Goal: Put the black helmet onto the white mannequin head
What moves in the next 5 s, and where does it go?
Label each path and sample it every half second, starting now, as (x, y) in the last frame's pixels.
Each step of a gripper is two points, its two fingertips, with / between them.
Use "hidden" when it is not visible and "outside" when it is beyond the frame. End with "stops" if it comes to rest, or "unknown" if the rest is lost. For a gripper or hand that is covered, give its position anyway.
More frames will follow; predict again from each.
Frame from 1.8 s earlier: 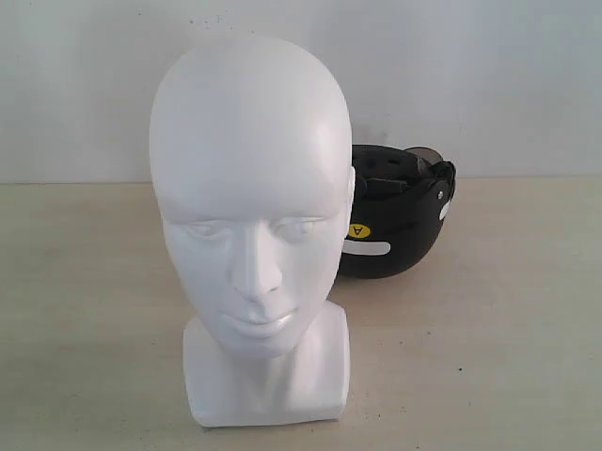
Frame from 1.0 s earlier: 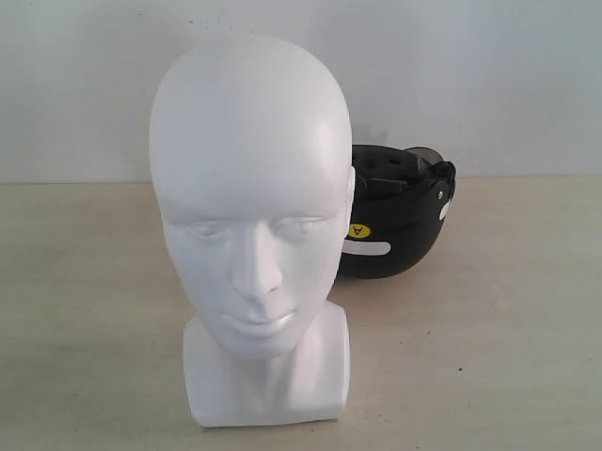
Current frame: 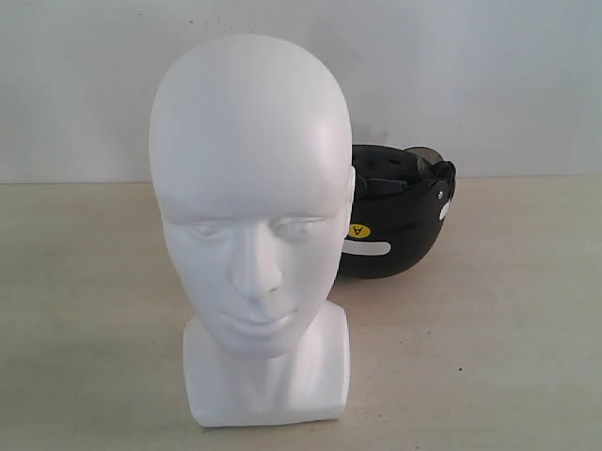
black helmet: (378, 210) (378, 210) (378, 210) (378, 210) (378, 210) (394, 221) (426, 237) (460, 253) (482, 302) (485, 300) (495, 301)
black robot gripper: outside (566, 184)/(574, 219) (486, 136)/(531, 149) (440, 140)/(482, 156) (419, 166)/(455, 180) (442, 194)/(472, 196) (485, 204)/(517, 204) (529, 209)/(566, 210) (567, 256)/(598, 264) (573, 268)/(600, 279) (580, 256)/(600, 266)

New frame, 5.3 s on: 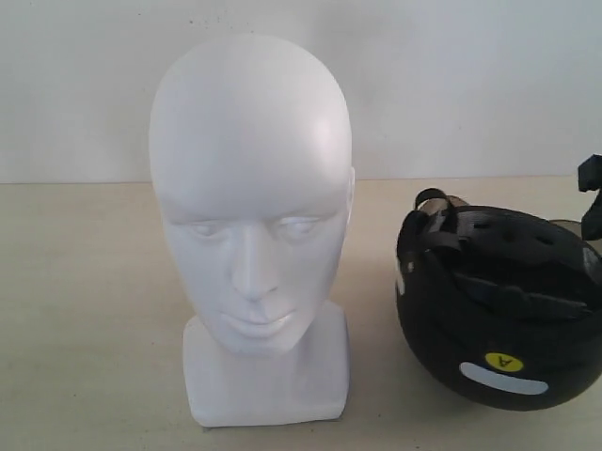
black helmet: (503, 303) (517, 302) (494, 300) (499, 300) (507, 298) (506, 299) (505, 297) (514, 297) (529, 302) (531, 306) (518, 308)
black robot gripper: (584, 235)/(600, 242) outside outside outside outside outside outside (517, 240)/(543, 197) (510, 254)/(546, 211) outside outside

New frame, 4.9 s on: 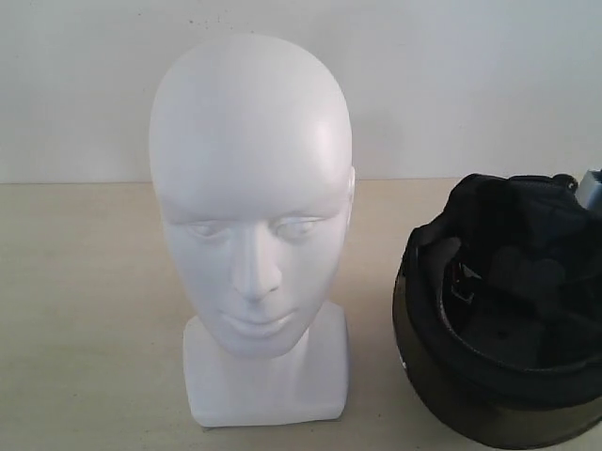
black robot gripper: outside outside outside (428, 268)/(442, 246) (402, 298)/(420, 267) (377, 295)/(395, 253) (399, 291)/(389, 248) (377, 291)/(370, 235) (373, 301)/(367, 244) (371, 292)/(371, 240) (375, 284)/(380, 235)

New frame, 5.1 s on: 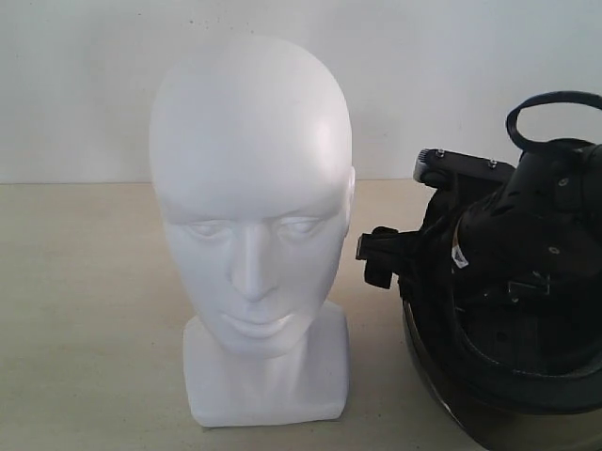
black helmet: (527, 310) (527, 310) (531, 311) (547, 317) (563, 317) (558, 281) (547, 220) (534, 165) (551, 137) (572, 109) (561, 148)
black robot gripper: (376, 282)/(382, 234) (376, 294)/(380, 246) (389, 299)/(393, 261) (420, 295)/(425, 269) (459, 259)/(465, 236) (484, 186)/(490, 163) (504, 103)/(512, 82) (515, 30)/(524, 11) outside outside outside

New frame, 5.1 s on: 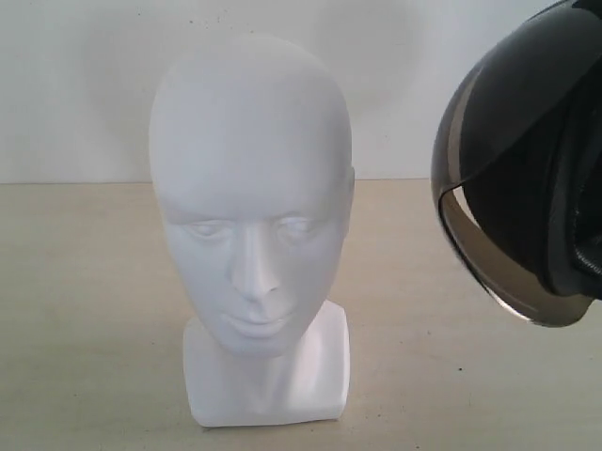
black helmet: (557, 160) (536, 100) (513, 5) hidden hidden hidden (81, 1) (94, 0) (122, 2) (147, 7) (159, 10)
black robot gripper: outside outside outside outside outside outside outside outside (230, 15)/(214, 0) (247, 26)/(237, 2) (270, 50)/(267, 10)

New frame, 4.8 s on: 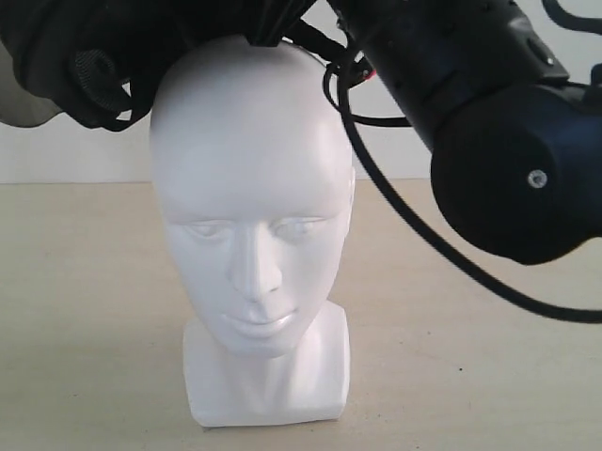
black helmet: (155, 9) (165, 11) (169, 13) (174, 14) (182, 21) (191, 28) (198, 32) (205, 36) (210, 40) (214, 43) (218, 45)
black robot gripper: (259, 39)/(254, 5) (287, 66)/(287, 19) (298, 73)/(296, 23) (309, 81)/(306, 28) (323, 92)/(319, 35) (339, 107)/(333, 45) (345, 117)/(339, 52) (351, 127)/(346, 60) (359, 137)/(352, 68) (368, 146)/(357, 74) (378, 155)/(362, 80)

